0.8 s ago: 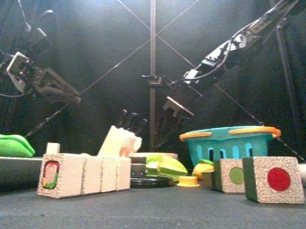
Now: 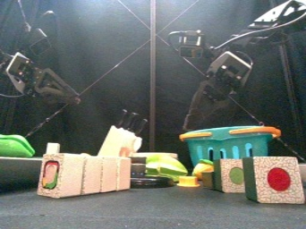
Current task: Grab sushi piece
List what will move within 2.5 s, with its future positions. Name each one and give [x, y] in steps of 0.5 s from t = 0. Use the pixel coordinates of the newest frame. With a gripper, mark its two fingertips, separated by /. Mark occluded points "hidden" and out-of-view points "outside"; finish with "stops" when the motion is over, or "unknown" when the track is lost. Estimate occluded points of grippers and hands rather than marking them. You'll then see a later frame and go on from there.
right gripper: [184, 129]/[187, 130] [210, 139]/[215, 139] [230, 144]/[241, 142] [229, 152]/[242, 151] [229, 159]/[242, 161] [229, 165]/[242, 169]

